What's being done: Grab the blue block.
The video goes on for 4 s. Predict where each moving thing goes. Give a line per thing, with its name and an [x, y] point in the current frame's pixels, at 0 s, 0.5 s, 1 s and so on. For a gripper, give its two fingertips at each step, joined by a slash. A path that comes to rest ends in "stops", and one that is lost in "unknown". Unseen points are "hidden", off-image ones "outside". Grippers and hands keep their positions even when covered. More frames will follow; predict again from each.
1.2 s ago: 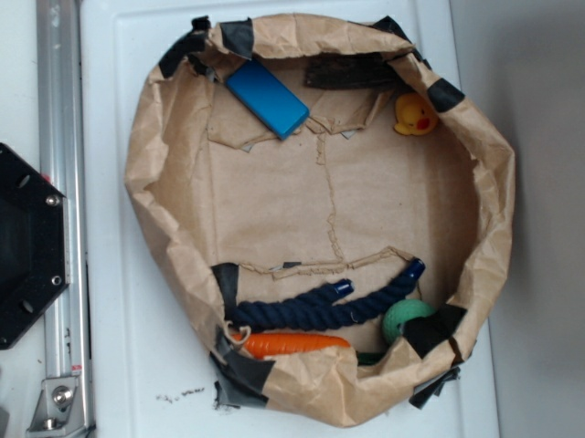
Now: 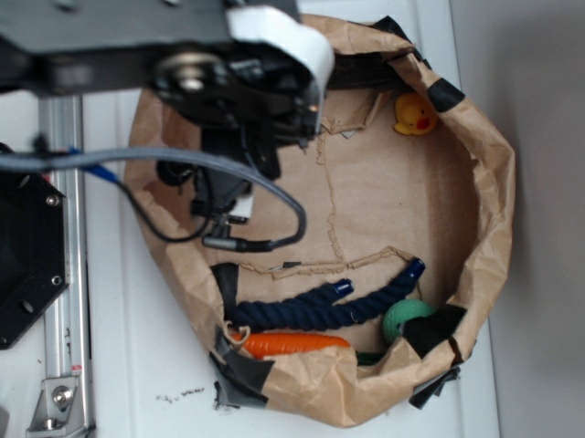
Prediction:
blue block: hidden hidden [266, 99] [266, 99] [266, 100] [264, 105] [254, 120] [335, 187] hidden
robot's right gripper: [261, 100]/[242, 206] [283, 141]/[246, 223] [270, 89]/[233, 164] [282, 57]/[246, 132] [286, 70]/[250, 139] [293, 86]/[258, 151] [284, 108]/[258, 160] [349, 178]/[342, 256] [310, 151]/[318, 236]

